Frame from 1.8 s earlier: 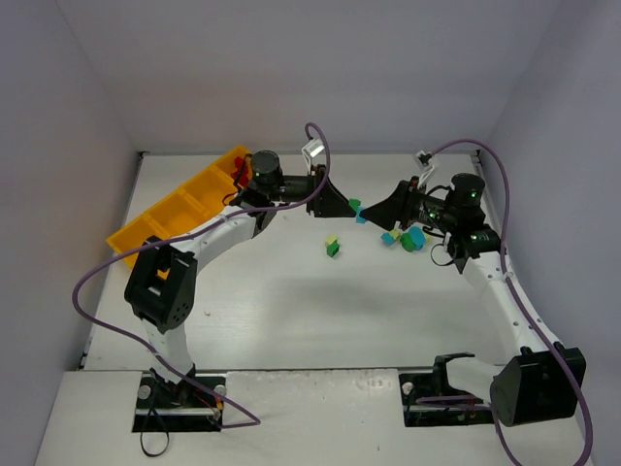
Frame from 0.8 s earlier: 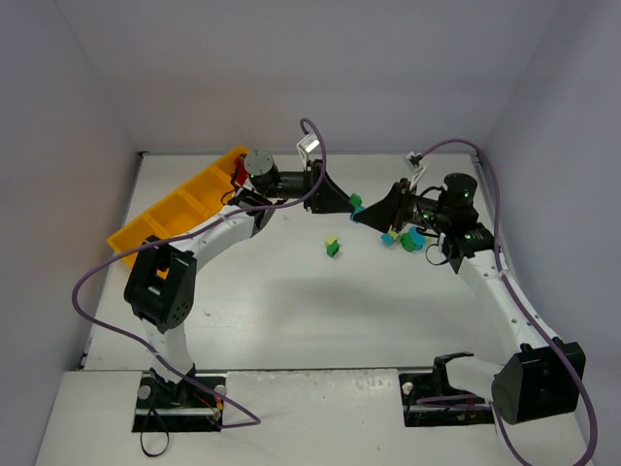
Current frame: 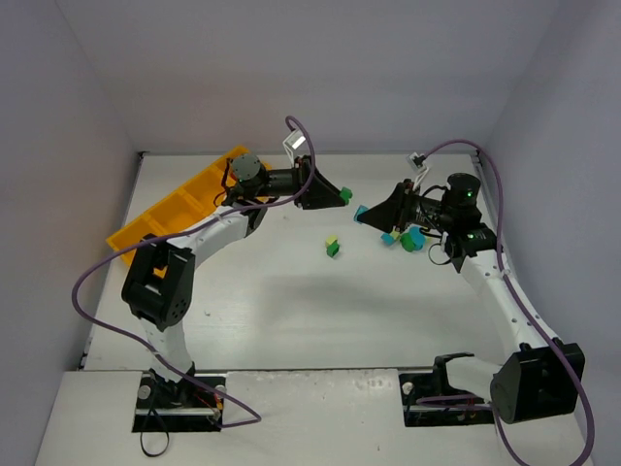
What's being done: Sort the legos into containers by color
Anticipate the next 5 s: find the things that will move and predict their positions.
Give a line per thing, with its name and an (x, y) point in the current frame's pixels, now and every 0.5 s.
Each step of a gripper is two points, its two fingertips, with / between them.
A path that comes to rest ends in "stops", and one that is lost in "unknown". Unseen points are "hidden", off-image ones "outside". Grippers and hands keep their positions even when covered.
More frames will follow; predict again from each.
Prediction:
green lego brick: (345, 195) (327, 194) hidden hidden (227, 209) (227, 209) hidden hidden hidden hidden hidden
blue lego brick: (361, 215) (361, 215) (361, 215) (362, 216) (363, 217) (364, 211) (363, 209) (354, 209) (348, 208) stops
robot's left gripper: (345, 196)/(345, 199) (325, 196)/(326, 198) (253, 189)/(262, 190) (208, 193)/(219, 195) (201, 191)/(219, 194) (225, 182)/(244, 184) (303, 190)/(322, 191) (322, 205)/(338, 190) (336, 217)/(350, 202) (346, 217)/(355, 208) (351, 212)/(357, 206)
robot's right gripper: (359, 217)/(363, 214) (359, 217)/(364, 214) (360, 217)/(365, 214) (360, 217)/(366, 215) (361, 219)/(367, 217) (362, 211)/(368, 209) (362, 212)/(367, 209) (347, 217)/(354, 209) (345, 212)/(352, 202) stops

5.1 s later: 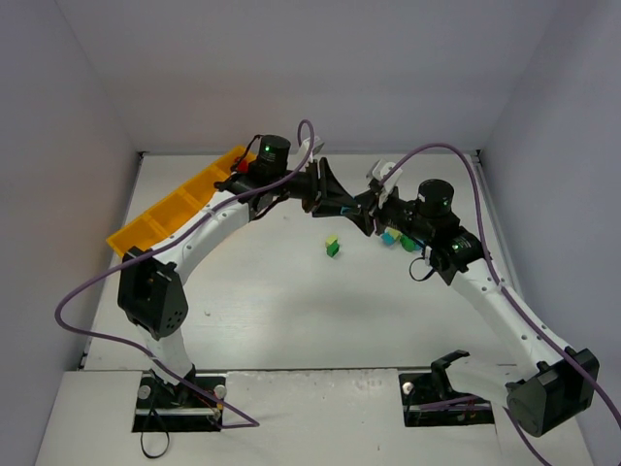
blue lego brick: (347, 208) (304, 204) (211, 202) (182, 211) (188, 218) (183, 223) stops
robot's left gripper: (351, 212)/(357, 205) (305, 203)/(312, 196) (208, 204)/(219, 199) (176, 215)/(186, 211) (170, 216)/(188, 209) (180, 200)/(205, 194) (299, 213)/(320, 224) (324, 220)/(342, 227) (327, 233)/(341, 239) (328, 236)/(339, 241) (330, 235)/(336, 238)
robot's right gripper: (343, 211)/(351, 200) (344, 217)/(361, 195) (352, 217)/(372, 199) (362, 216)/(385, 202) (368, 216)/(392, 206) (378, 213)/(396, 209) (390, 209)/(408, 208) (391, 213)/(409, 212) (390, 215)/(408, 214) (389, 217)/(406, 217) (384, 221)/(400, 220)

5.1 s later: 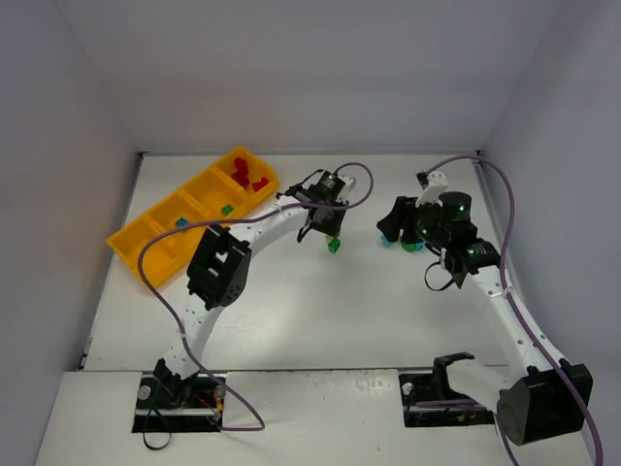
lime lego brick: (331, 237) hidden hidden hidden hidden hidden hidden hidden hidden hidden (142, 259)
green lego brick: (334, 246) (342, 211) (346, 220) (352, 216) hidden hidden hidden (359, 218) (357, 222) stops
robot's left gripper: (330, 232)/(336, 234) (336, 196)/(343, 198) (342, 203)/(348, 206) (350, 199)/(356, 202) (352, 201)/(358, 204) (350, 201)/(356, 204) (331, 209)/(337, 213) (187, 194)/(196, 193) (134, 242)/(141, 238) (130, 244)/(142, 237) (139, 234)/(158, 222)
robot's right gripper: (379, 223)/(396, 221) (362, 223)/(376, 222) (354, 217)/(369, 217) (351, 218)/(367, 218) (350, 218)/(362, 218) (352, 218)/(358, 218) (355, 218)/(362, 218) (355, 219)/(362, 219) (353, 223)/(359, 223) stops

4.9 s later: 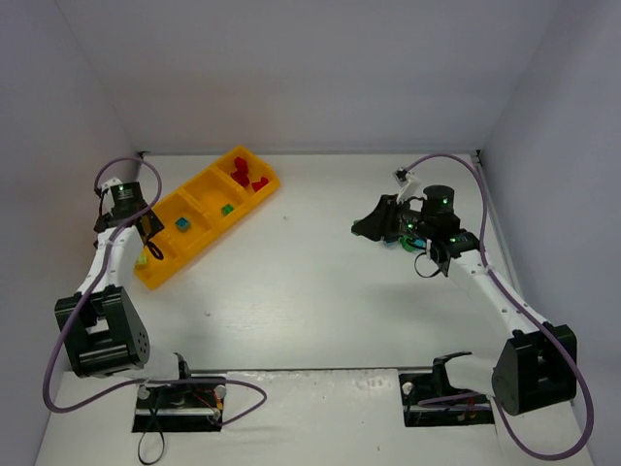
green lego brick: (357, 225) (355, 223) (355, 216) (345, 218) (344, 218) (345, 218) (315, 209) (251, 196) (219, 196) (216, 201) hidden
robot's left gripper: (131, 242)/(149, 230) (233, 190)/(255, 183) (302, 204)/(317, 194) (340, 217)/(352, 207) (350, 219)/(355, 215) (351, 219)/(355, 215) (318, 207)/(323, 201) (235, 191)/(245, 188) (208, 190)/(219, 189) (199, 187)/(222, 183) (238, 204)/(267, 203)
robot's right gripper: (354, 227)/(360, 226) (347, 229)/(354, 223) (346, 224)/(353, 214) (339, 225)/(344, 214) (338, 224)/(344, 213) (338, 225)/(345, 211) (340, 233)/(361, 204) (354, 224)/(384, 205) (364, 223)/(399, 213) (385, 215)/(421, 216) (395, 223)/(417, 230)

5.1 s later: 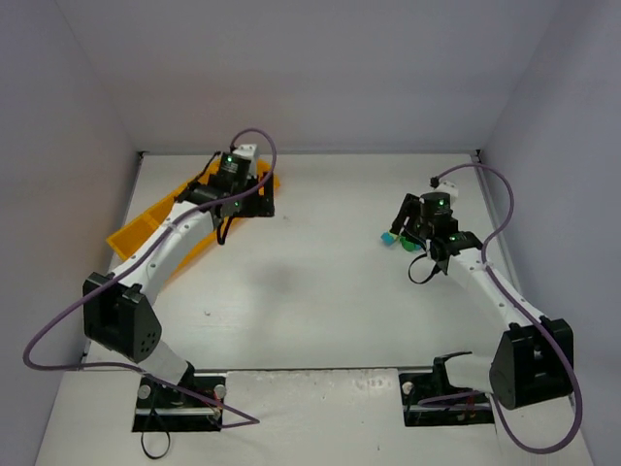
lime lego brick: (394, 234) hidden hidden hidden (371, 211) (347, 226) (345, 230) hidden hidden hidden hidden
blue lego brick: (388, 239) (388, 239) hidden hidden hidden (351, 234) (347, 238) (346, 239) (345, 242) (342, 243) (339, 243)
robot's left gripper: (241, 209)/(270, 209) (249, 233)/(277, 234) (248, 232)/(276, 233) (249, 232)/(277, 233) (271, 216)/(296, 220) (304, 217)/(328, 225) (319, 219)/(343, 226) (331, 227)/(350, 232) (345, 230)/(353, 233) (321, 222)/(329, 224) (171, 220)/(181, 215)
robot's right gripper: (395, 224)/(416, 232) (379, 233)/(398, 244) (377, 235)/(394, 246) (383, 238)/(392, 243) (368, 225)/(379, 222) (345, 240)/(353, 233) (343, 243)/(349, 235) (341, 245)/(348, 237) (341, 247)/(348, 239) (341, 248)/(347, 240) (333, 250)/(340, 243)

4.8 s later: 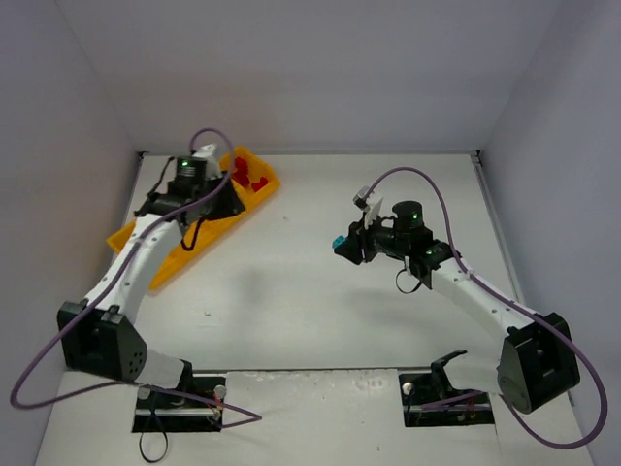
blue lego brick: (340, 243) (338, 243) (337, 243) (340, 235) (342, 230) (343, 230) (342, 230) (342, 232) (299, 220) (222, 210) (189, 217)
robot's left gripper: (234, 210)/(244, 208) (144, 237)/(154, 231) (137, 250)/(158, 239) (176, 216)/(203, 206) (303, 215)/(323, 215) (330, 219)/(344, 215) (339, 227)/(351, 223) (348, 231)/(352, 229) (320, 217)/(324, 215) (202, 205)/(209, 203) (176, 217)/(189, 215)
robot's right gripper: (335, 249)/(342, 242) (332, 249)/(339, 243) (333, 248)/(339, 241) (334, 245)/(340, 237) (335, 234)/(341, 224) (336, 236)/(342, 226) (336, 236)/(342, 226) (338, 235)/(344, 225) (336, 243)/(358, 213) (340, 236)/(369, 216) (360, 226)/(392, 219)

